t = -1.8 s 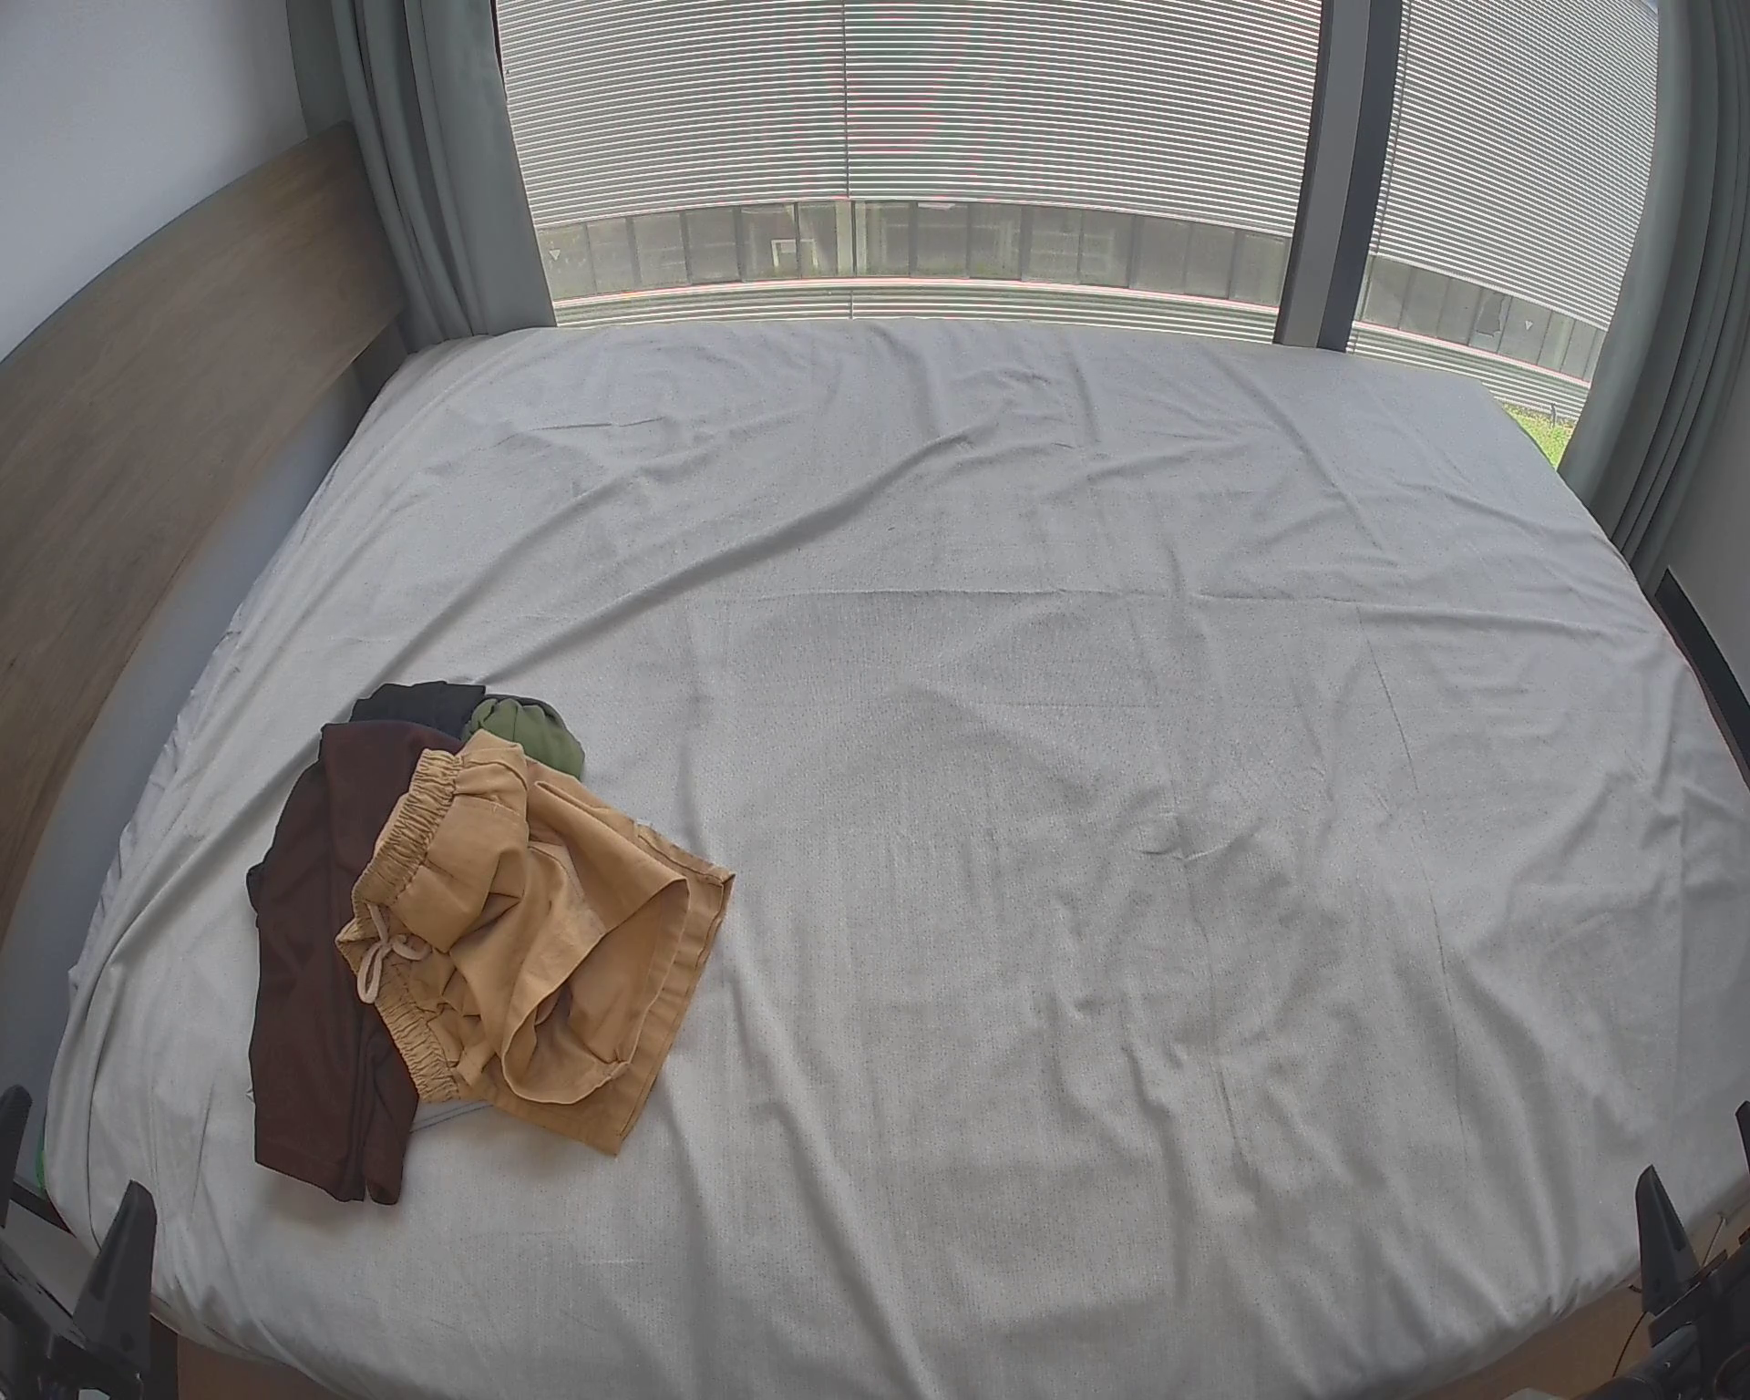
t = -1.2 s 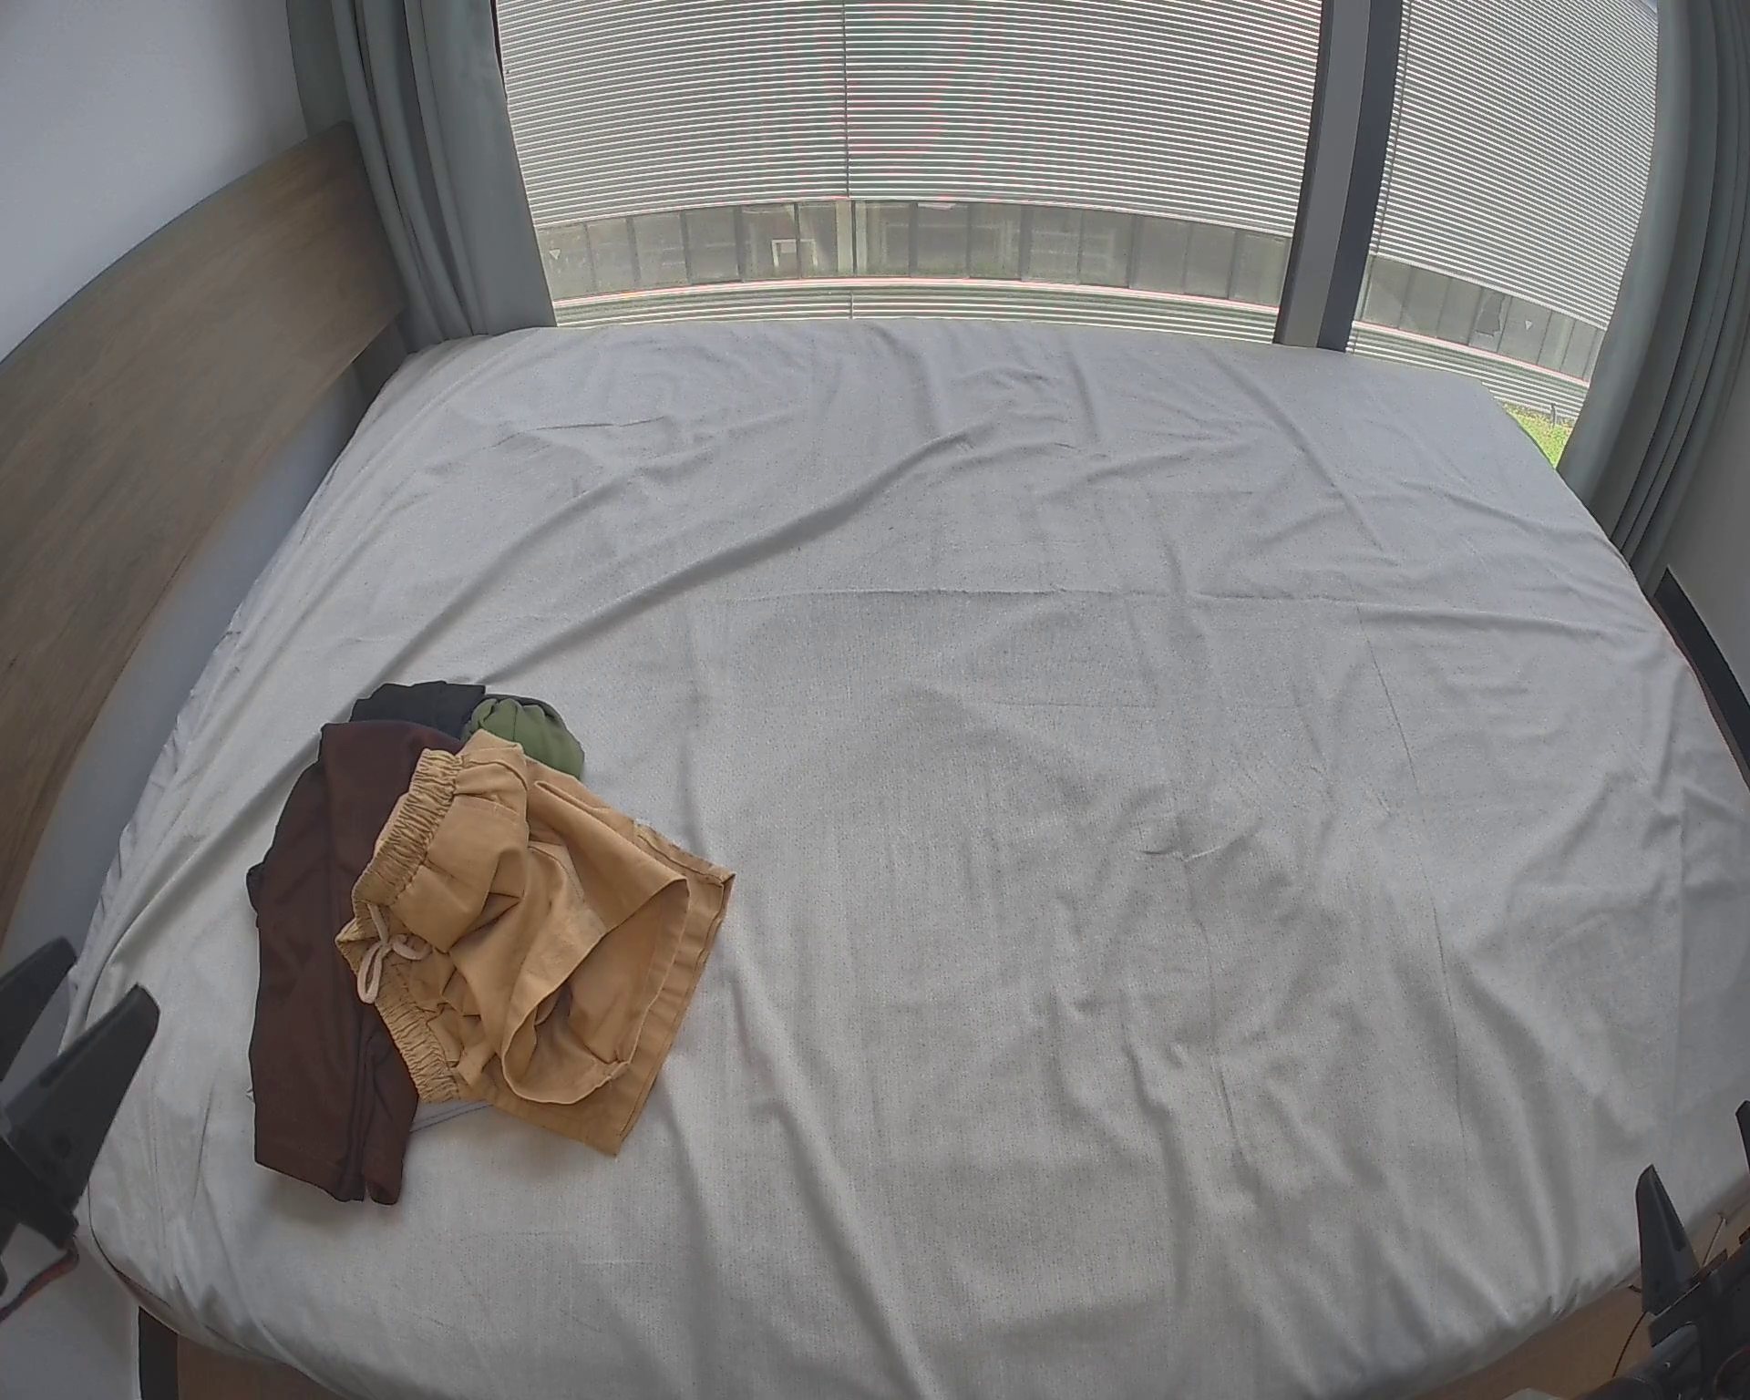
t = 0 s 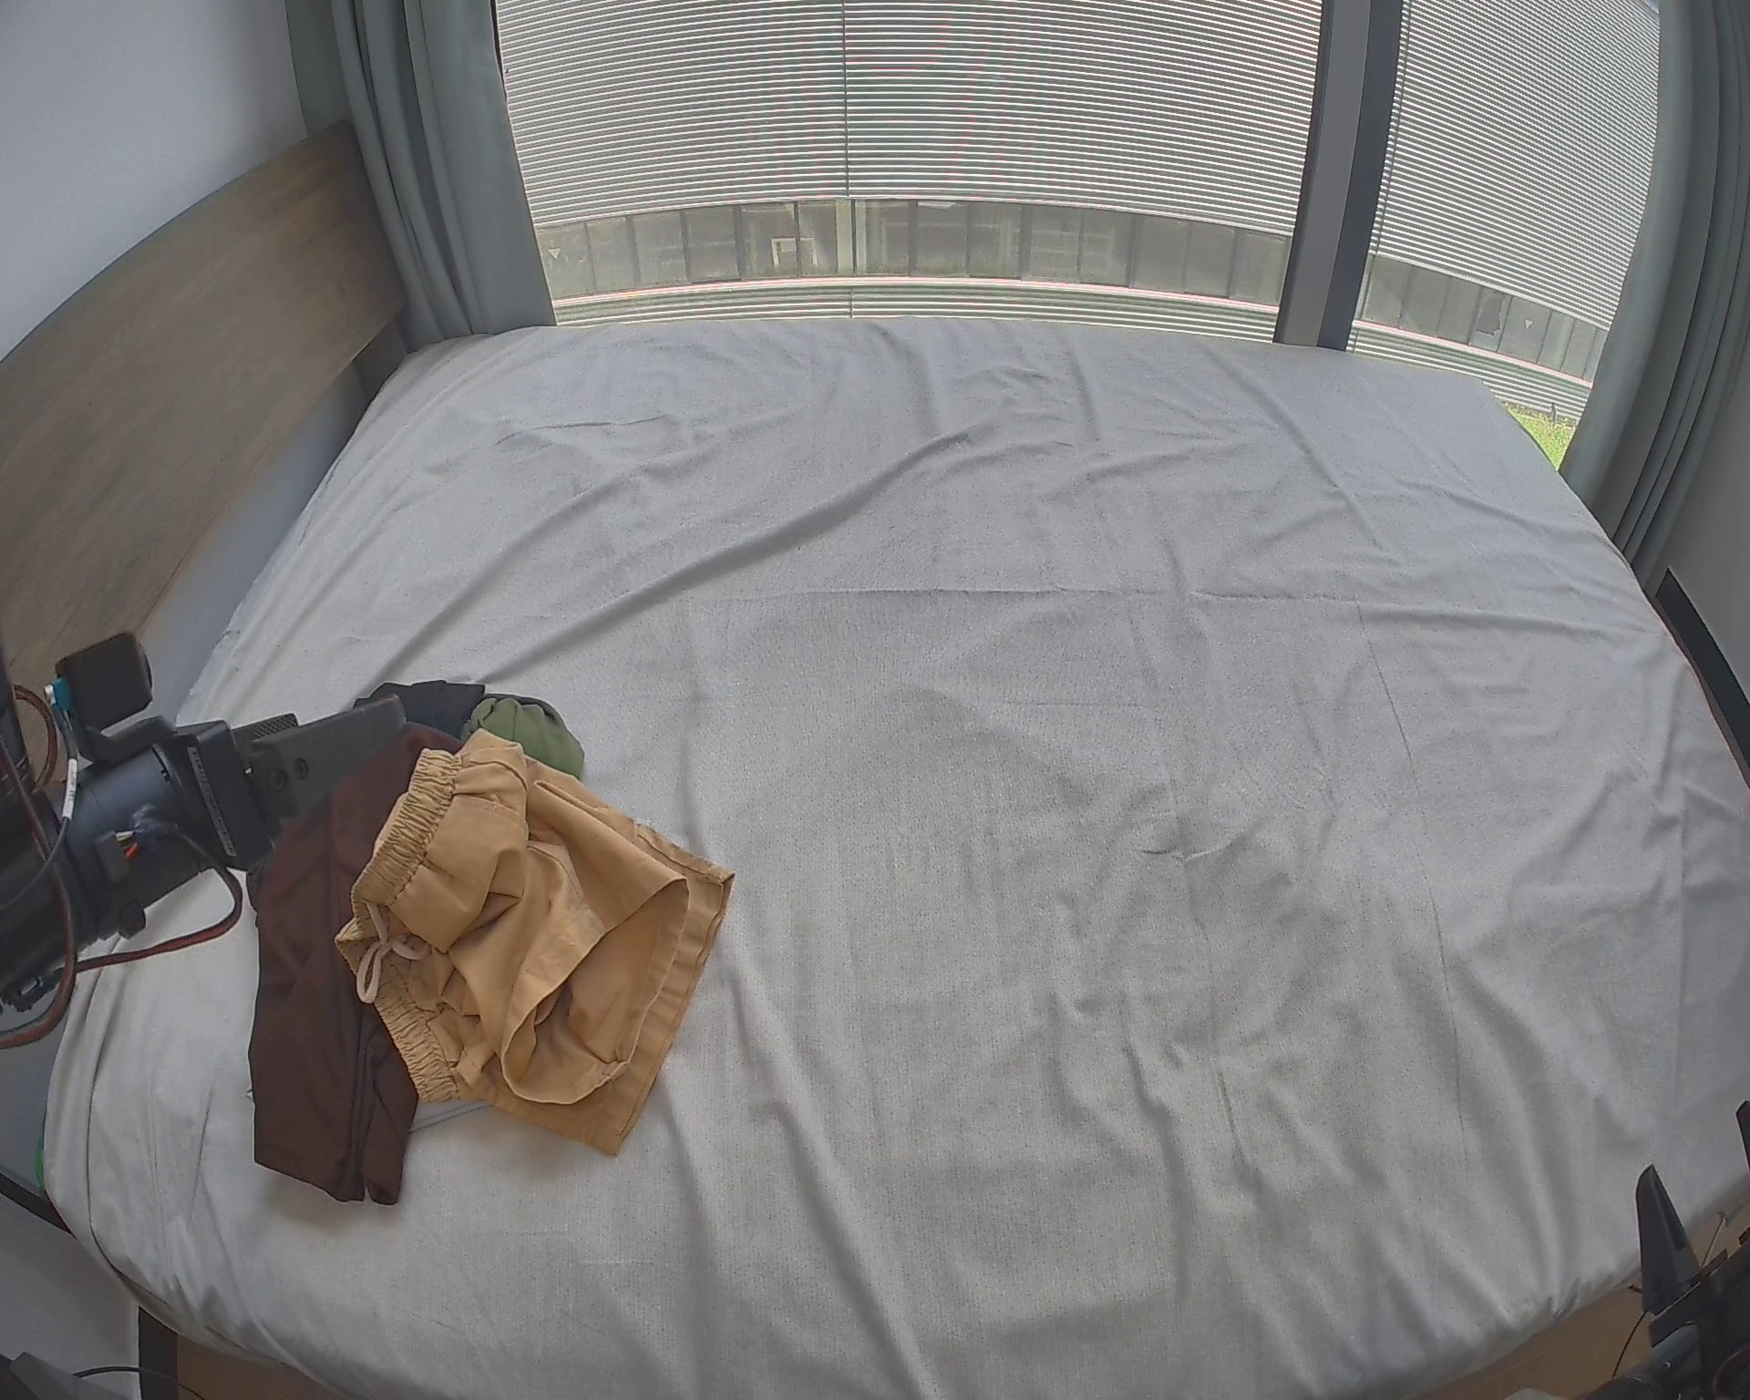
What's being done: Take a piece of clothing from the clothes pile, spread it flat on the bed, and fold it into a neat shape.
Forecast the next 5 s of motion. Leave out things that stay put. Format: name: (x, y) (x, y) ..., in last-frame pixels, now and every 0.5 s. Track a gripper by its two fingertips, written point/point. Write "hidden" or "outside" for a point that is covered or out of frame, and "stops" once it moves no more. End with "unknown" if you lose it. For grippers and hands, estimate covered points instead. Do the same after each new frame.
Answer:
tan drawstring shorts: (533, 938) (533, 938) (533, 938) (533, 938) (533, 938) (534, 937) (535, 936) (536, 935) (537, 932) (545, 921) (564, 910)
robot's left gripper: (290, 719)/(388, 707) (317, 744)/(406, 716) (333, 768)/(415, 731) (362, 776)/(442, 736) (382, 779)/(462, 740) (426, 788)/(507, 753) (451, 789)/(532, 756) (489, 782)/(508, 774) (499, 774)/(503, 772) (487, 721)/(491, 719) (519, 718)/(524, 716)

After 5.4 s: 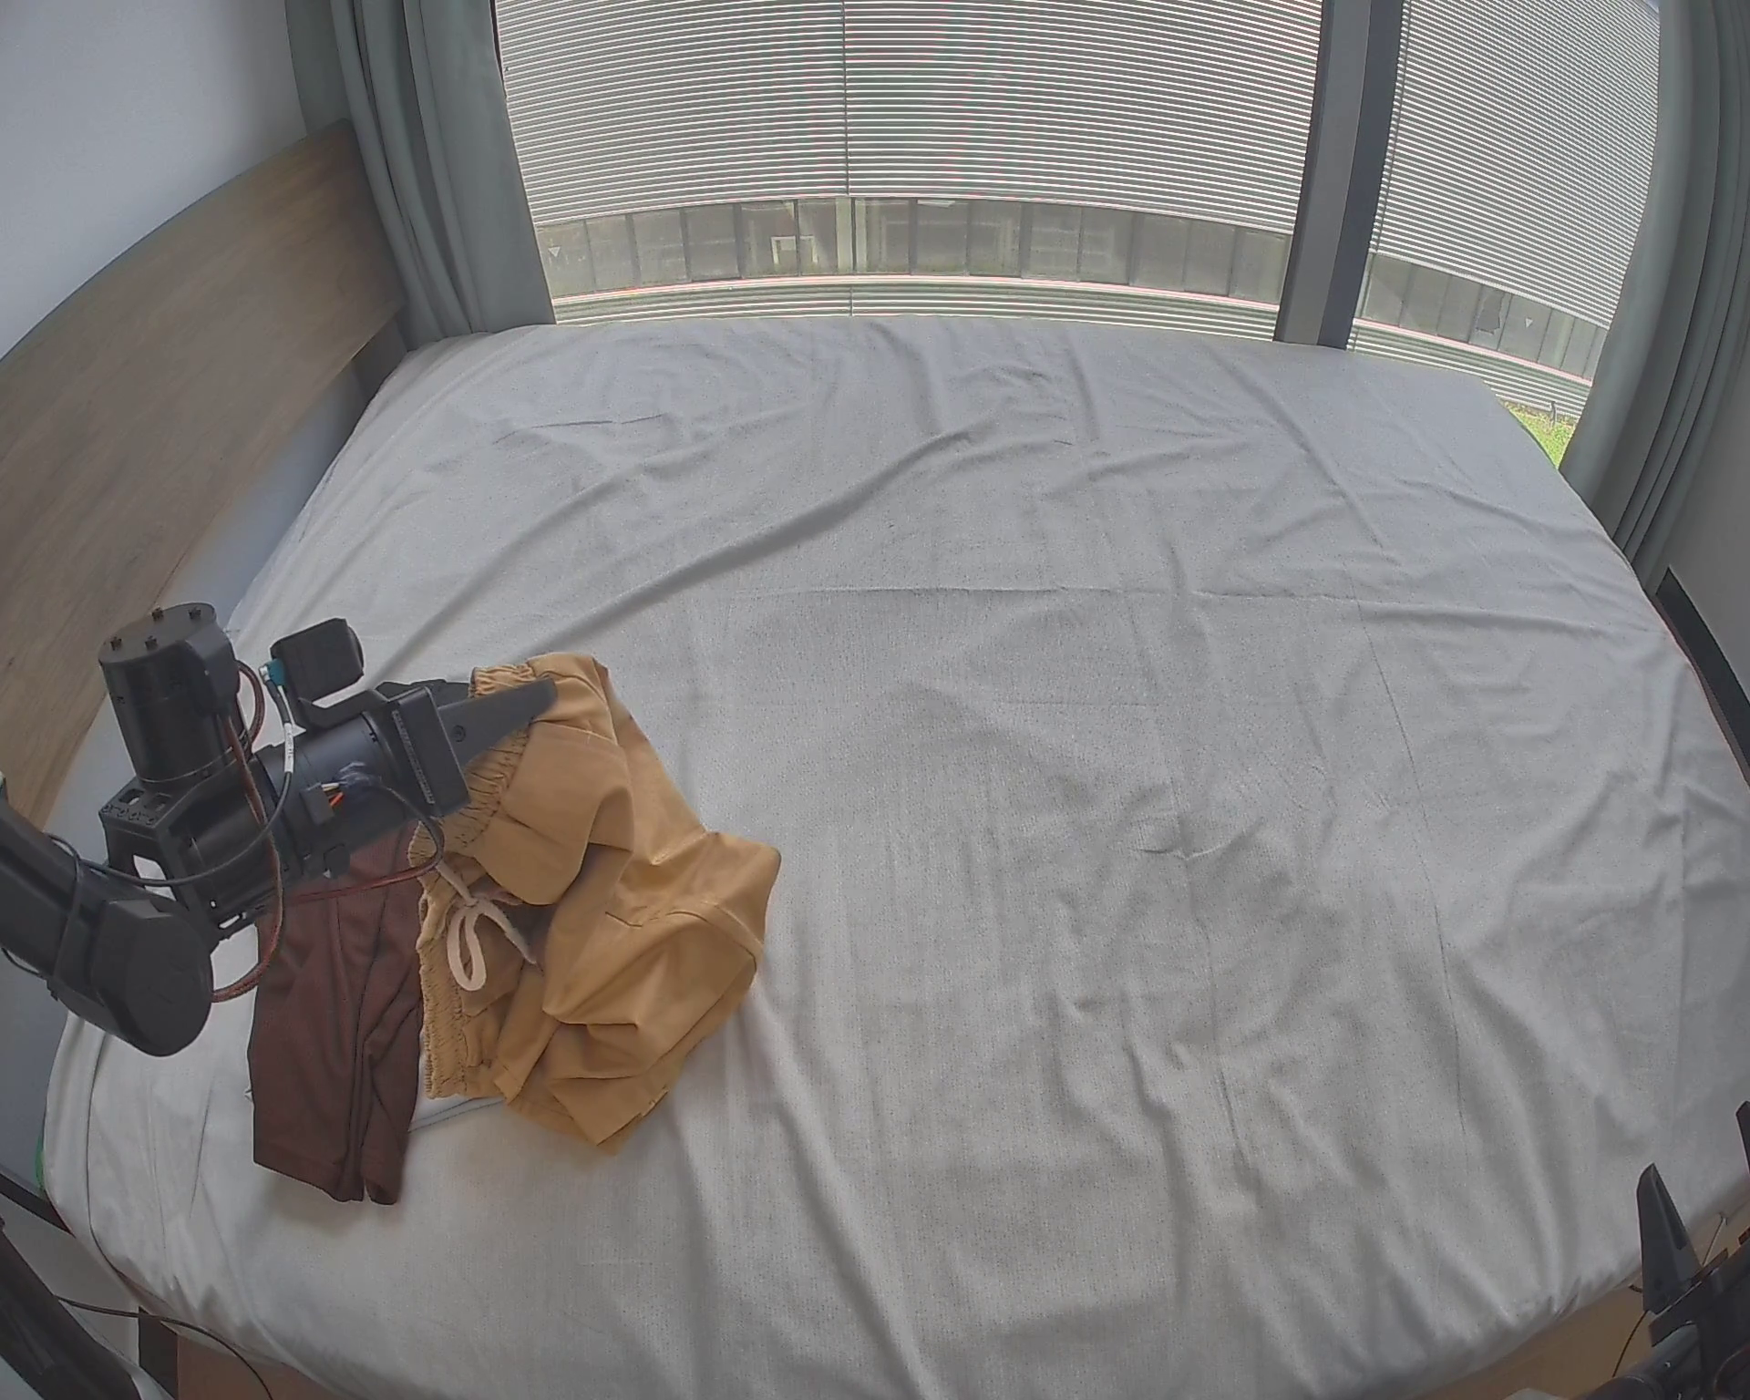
tan drawstring shorts: (582, 902) (646, 889) (710, 857) (774, 820) (824, 775) (875, 730) (919, 671) (953, 590) (914, 641) (856, 725) (839, 763)
robot's left gripper: (543, 688)/(548, 687) (625, 653)/(629, 651) (709, 603)/(713, 601) (765, 507)/(768, 504) (842, 364)/(846, 359) (865, 262)/(868, 255) (900, 154)/(902, 145) (914, 13)/(914, 2) (838, 178)/(838, 169) (781, 350)/(782, 343) (740, 420)/(743, 415)

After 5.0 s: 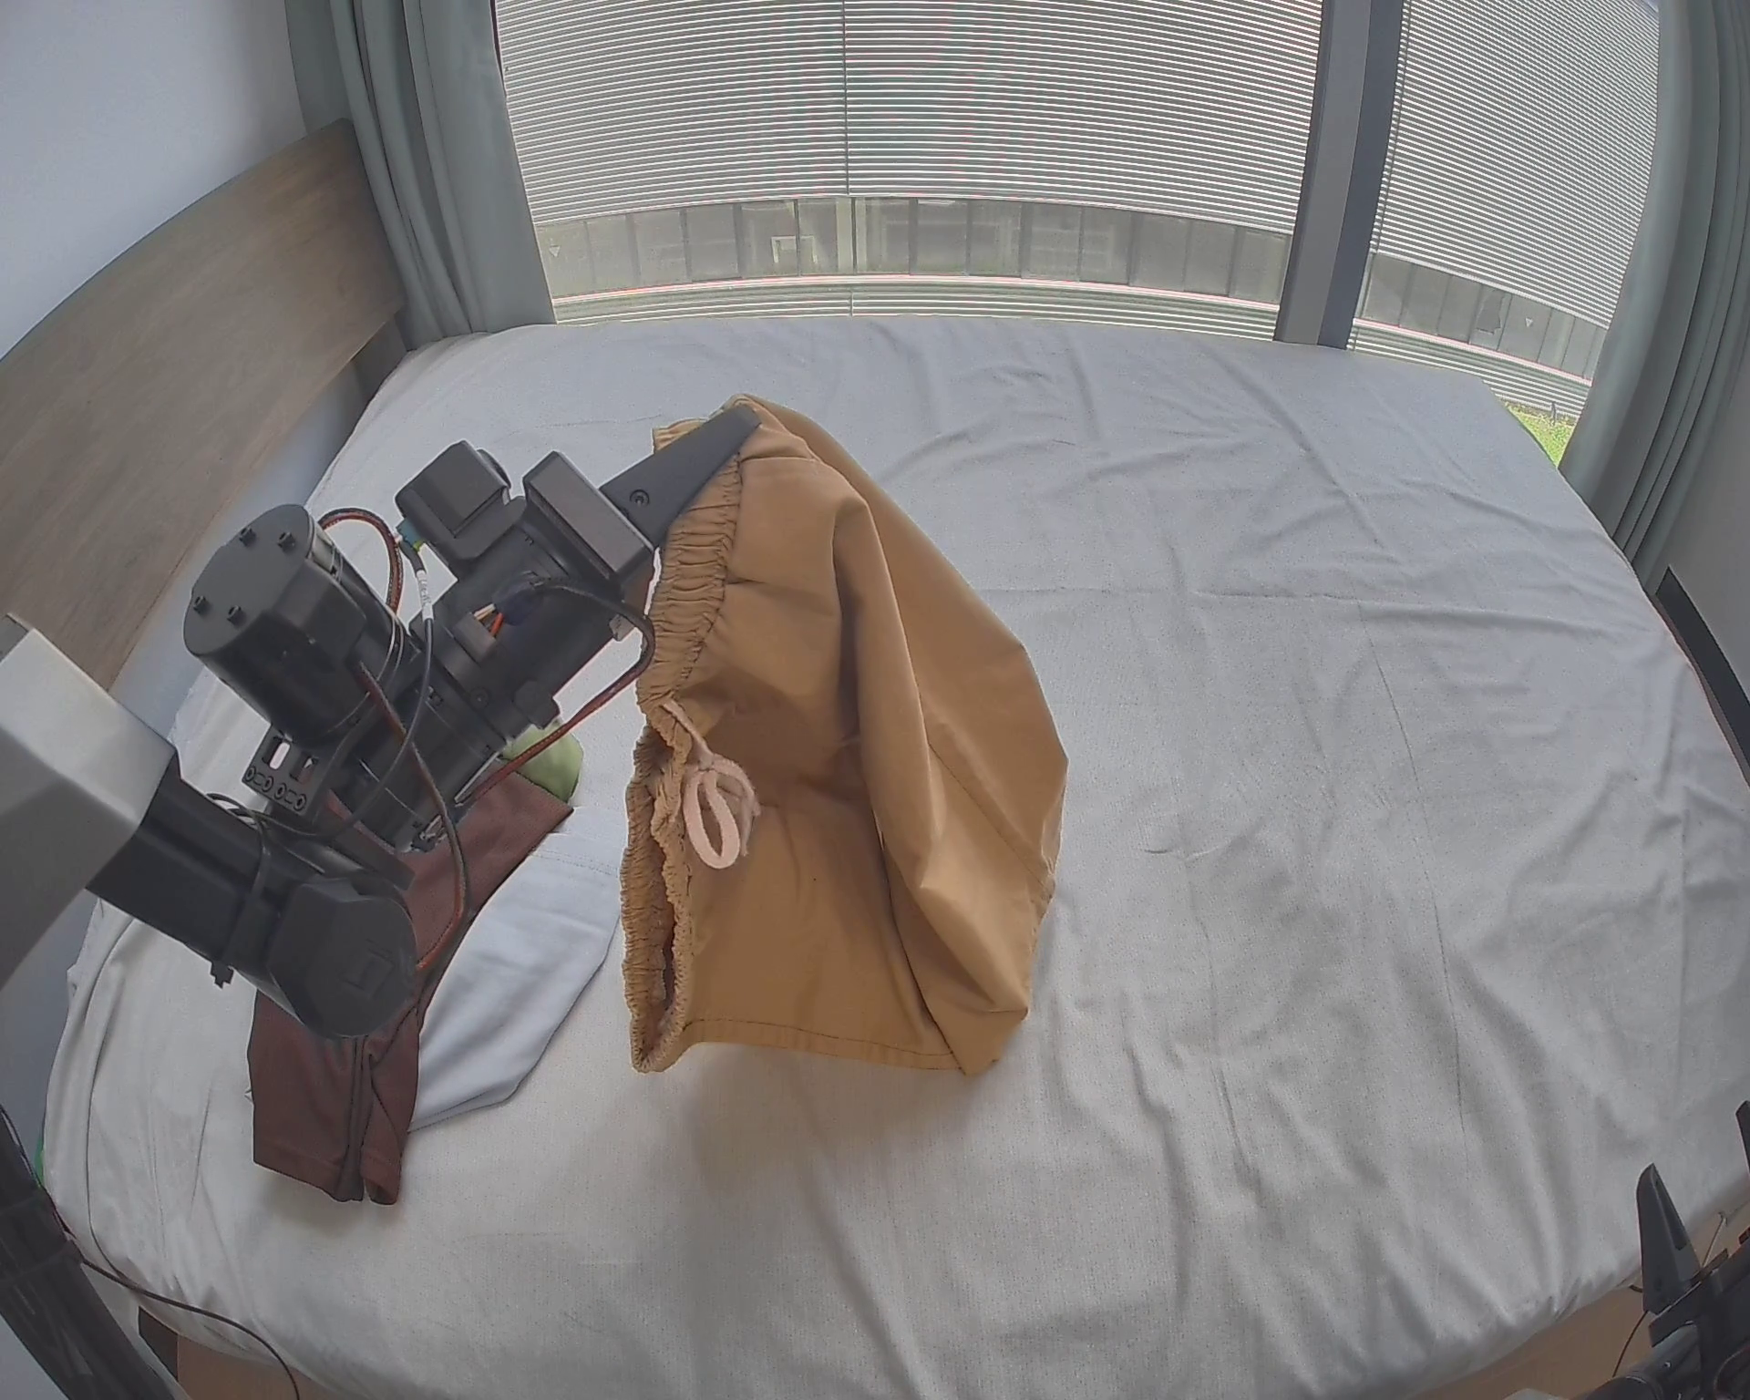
tan drawstring shorts: (839, 763) (839, 763) (837, 765) (835, 768) (831, 772) (826, 776) (821, 780) (812, 785) (805, 790) stops
robot's left gripper: (740, 420)/(743, 415) (736, 415)/(738, 410) (725, 413)/(727, 408) (727, 425)/(730, 420) (727, 434)/(729, 430) (704, 439)/(707, 435) (695, 448)/(698, 443) (679, 463)/(682, 459) (681, 476)/(683, 472) (675, 487)/(678, 484) (663, 485)/(666, 481)
robot's right gripper: (1656, 1160)/(1747, 1101) (1673, 1144)/outside outside (1669, 695)/(1712, 698) (1467, 631)/(1535, 648) (1300, 699)/(1375, 729) (1195, 755)/(1277, 780) (1082, 836)/(1171, 854) (1045, 862)/(1135, 880) (1015, 881)/(1101, 910) (980, 882)/(1065, 915)

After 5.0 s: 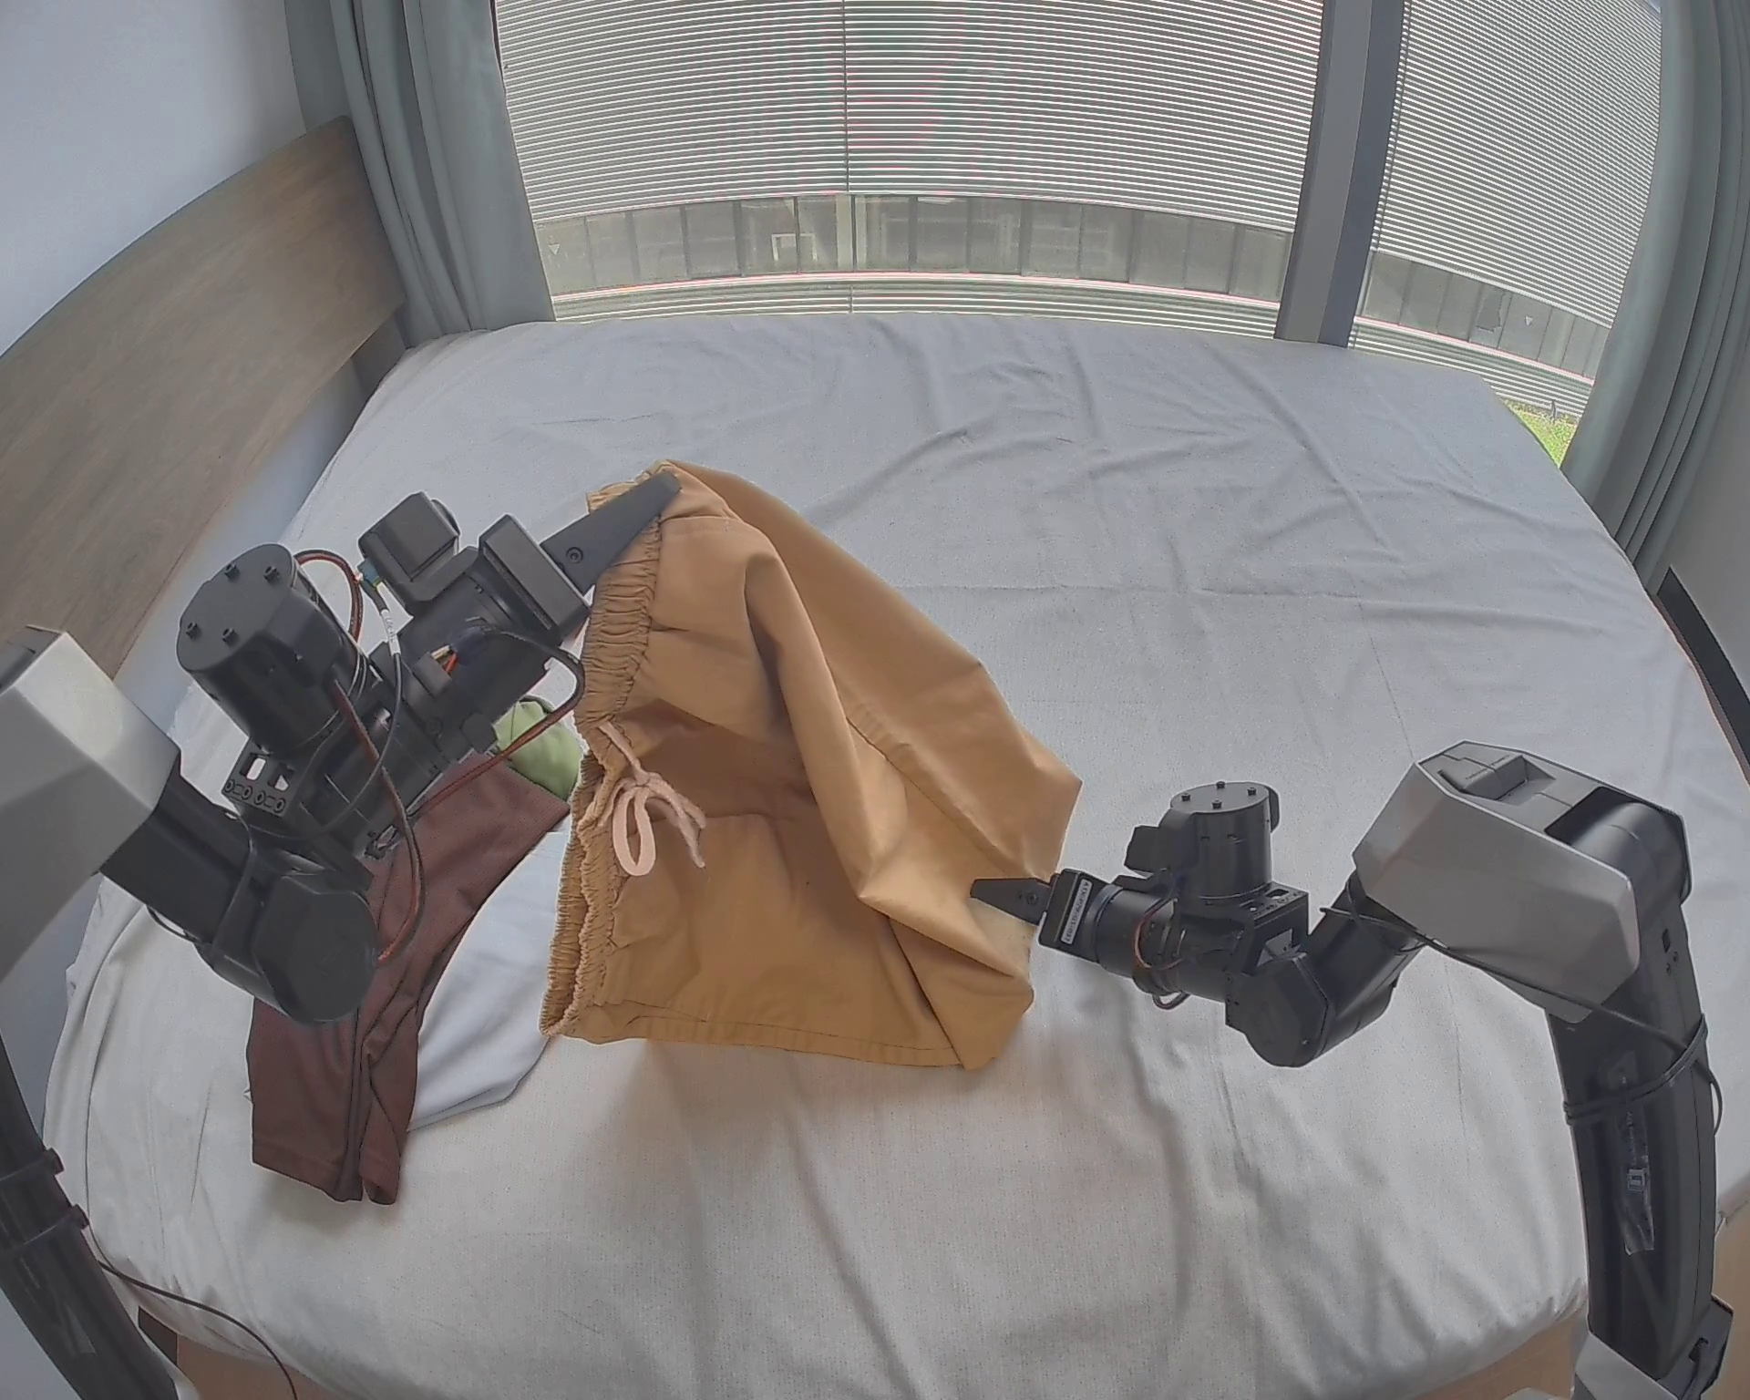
tan drawstring shorts: (796, 796) (792, 793) (792, 794) (806, 800) (822, 823) (815, 847) (807, 856) (807, 855) (807, 854) (807, 853) (819, 840)
robot's left gripper: (663, 485)/(666, 481) (658, 482)/(661, 478) (658, 484)/(661, 480) (661, 492)/(664, 488) (682, 553)/(685, 550) (693, 618)/(696, 616) (682, 629)/(686, 626) (684, 627)/(687, 624) (683, 624)/(686, 621) stops
robot's right gripper: (980, 882)/(1065, 915) (963, 873)/(1037, 904) (1012, 876)/(1016, 877) (1088, 841)/(1091, 843) (1189, 797)/(1193, 799) (1157, 827)/(1160, 829) (1125, 864)/(1136, 871) (1079, 823)/(1129, 857) (1034, 823)/(1086, 856) (1043, 827)/(1069, 843) (1084, 809)/(1087, 811)

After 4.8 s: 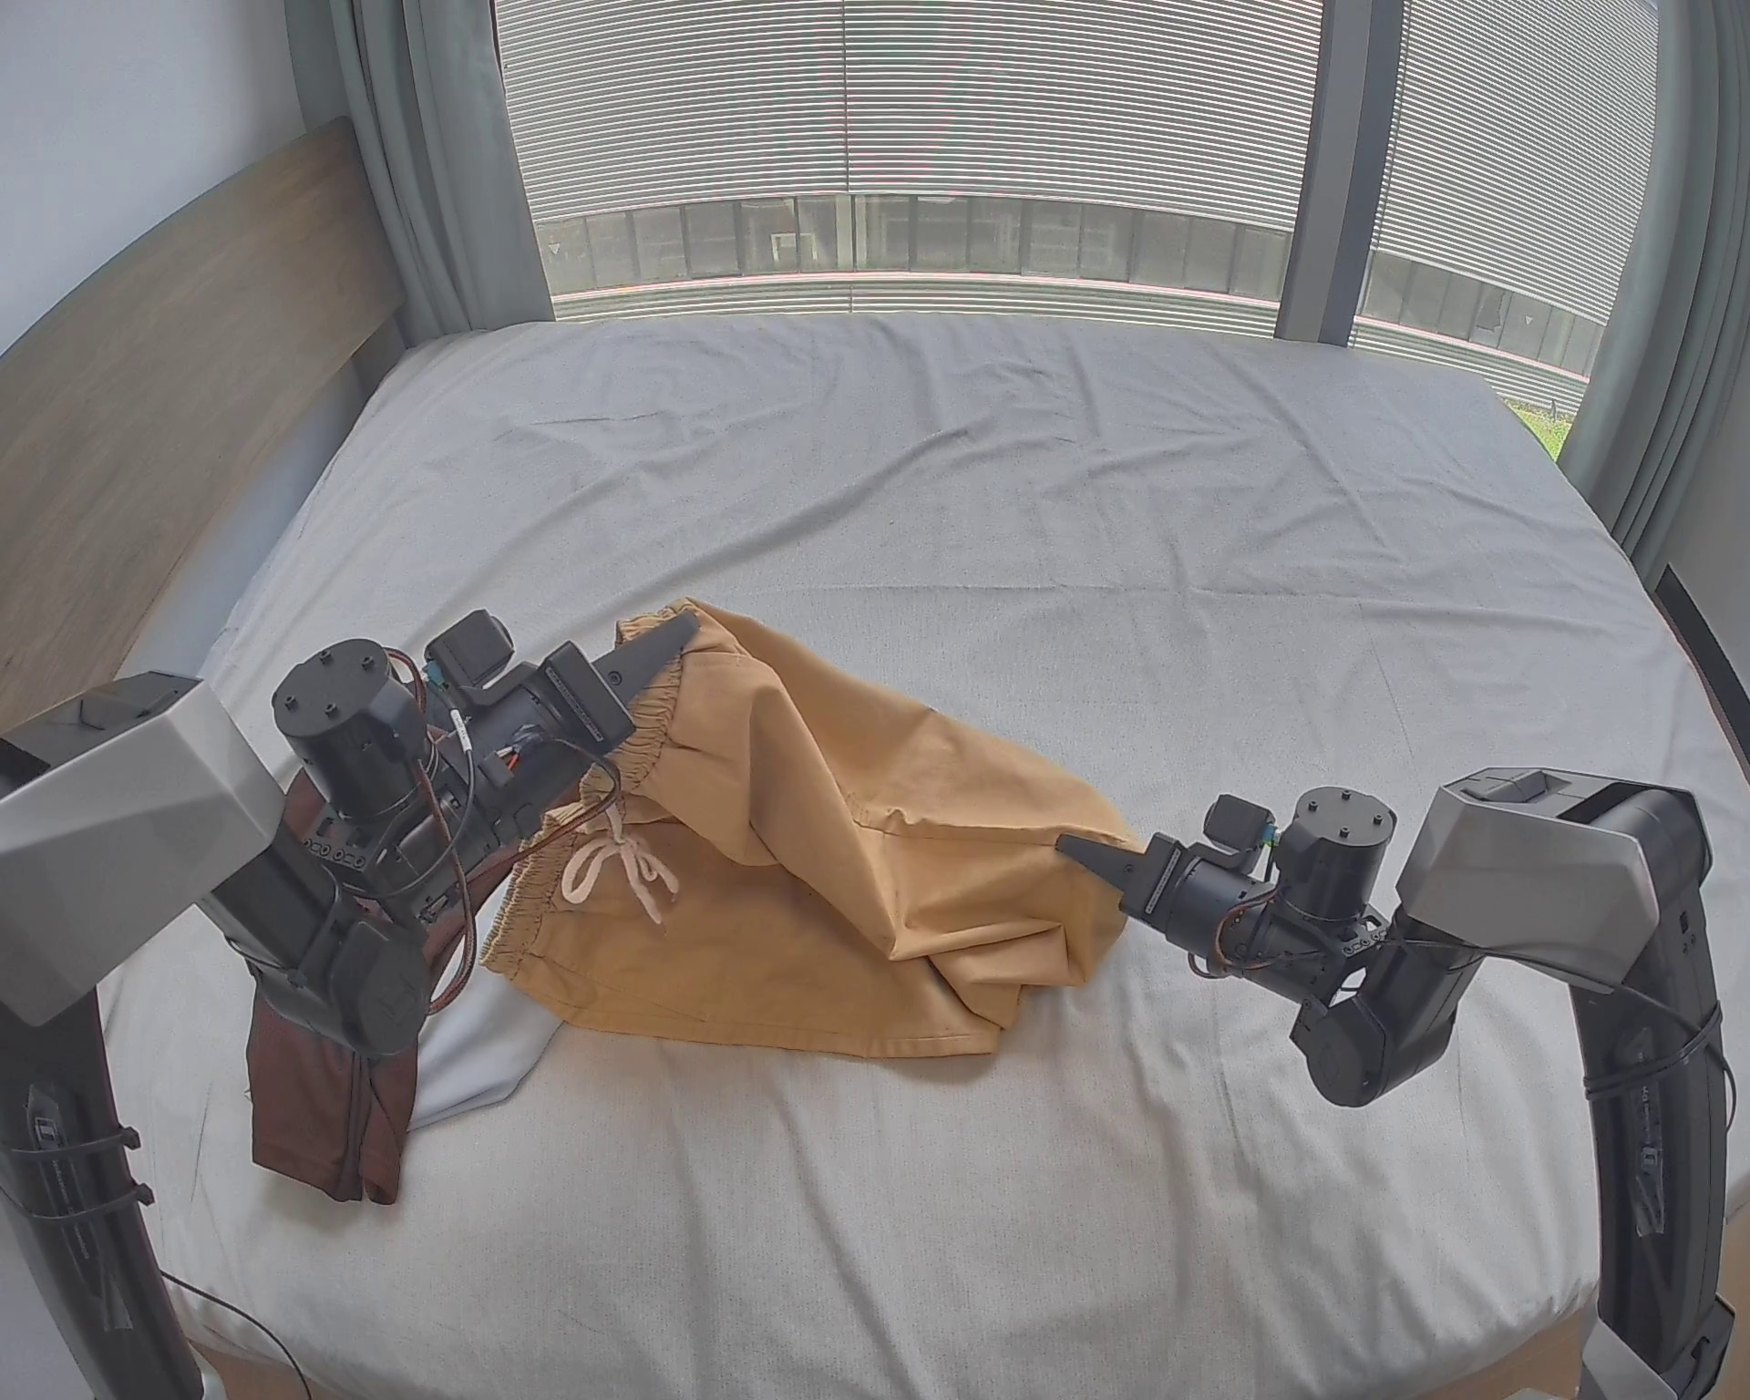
tan drawstring shorts: (807, 853) (837, 820) (866, 787) (896, 761) (933, 738) (945, 731) (947, 710) (948, 686) (949, 661) (966, 649) (987, 640)
robot's left gripper: (685, 622)/(688, 620) (674, 573)/(677, 570) (653, 506)/(656, 503) (649, 514)/(652, 511) (639, 524)/(642, 521) (629, 534)/(632, 531) (609, 543)/(612, 539) (603, 543)/(606, 539) (597, 398)/(600, 394) (584, 380)/(587, 376) (587, 421)/(590, 417)
robot's right gripper: (1063, 834)/(1066, 836) (1138, 733)/(1140, 736) (1218, 652)/(1220, 654) (1283, 575)/(1284, 578) (1362, 504)/(1363, 508) (1386, 487)/(1387, 490) (1341, 546)/(1343, 549) (1339, 547)/(1341, 550) (1380, 423)/(1381, 427) (1430, 260)/(1432, 266) (1468, 103)/(1469, 109)

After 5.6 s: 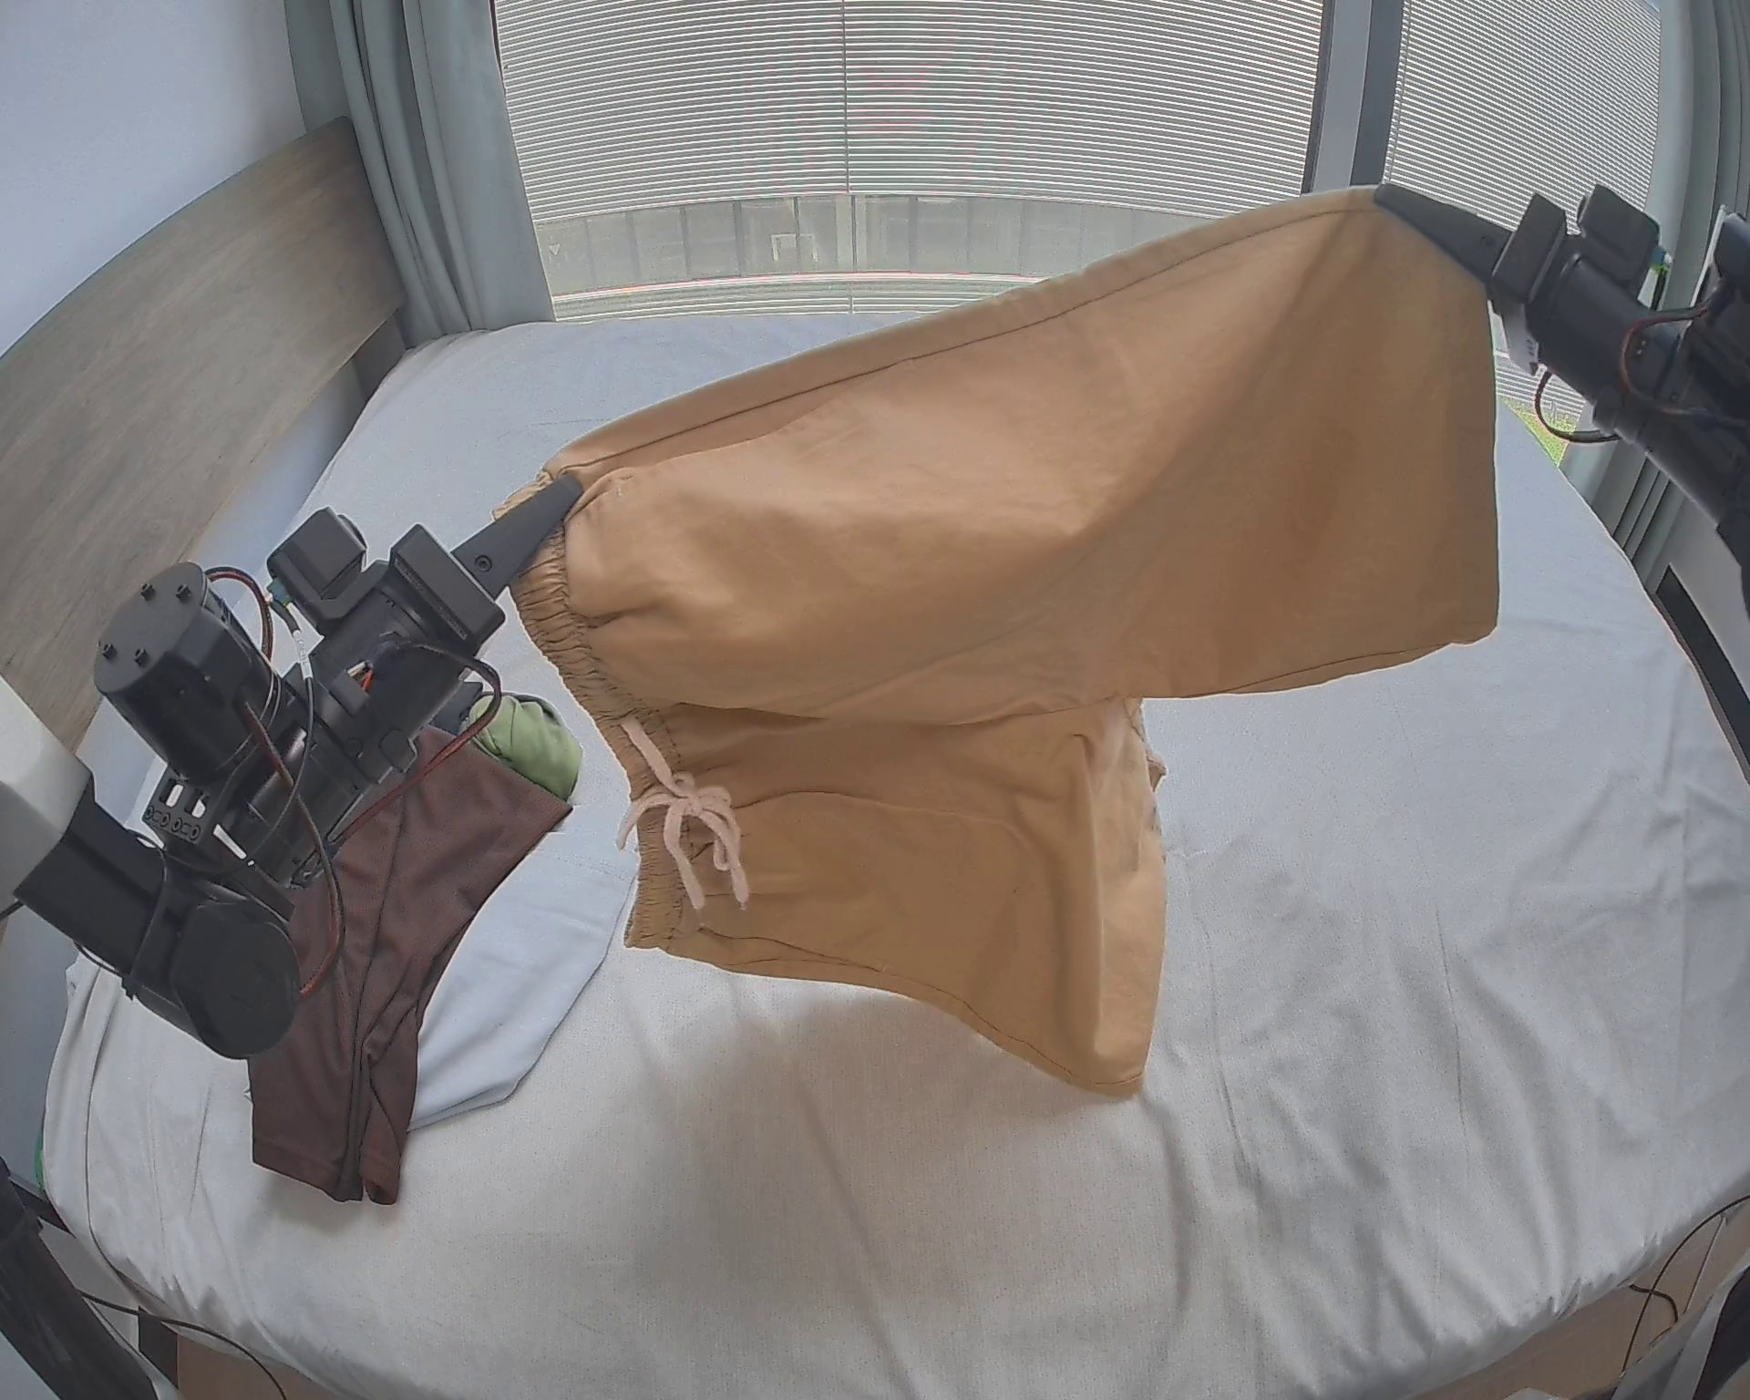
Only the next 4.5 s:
tan drawstring shorts: (1012, 629) (934, 689) (911, 718) (898, 738) (895, 750) (886, 760) (883, 768) (880, 774) (853, 823) (853, 829)
robot's left gripper: (566, 489)/(568, 485) (531, 506)/(534, 502) (553, 511)/(556, 507) (574, 524)/(577, 521) (598, 533)/(601, 530) (605, 533)/(609, 530) (612, 543)/(615, 540) (596, 541)/(599, 538) (568, 548)/(624, 496) (556, 594)/(618, 539)
robot's right gripper: (1383, 184)/(1386, 189) (1307, 307)/(1310, 311) (1280, 391)/(1283, 394) (1257, 439)/(1260, 442) (1238, 480)/(1241, 483) (1202, 502)/(1204, 504) (1177, 524)/(1180, 526) (1163, 532)/(1166, 534) (1127, 612)/(1185, 653) (1147, 541)/(1209, 589)

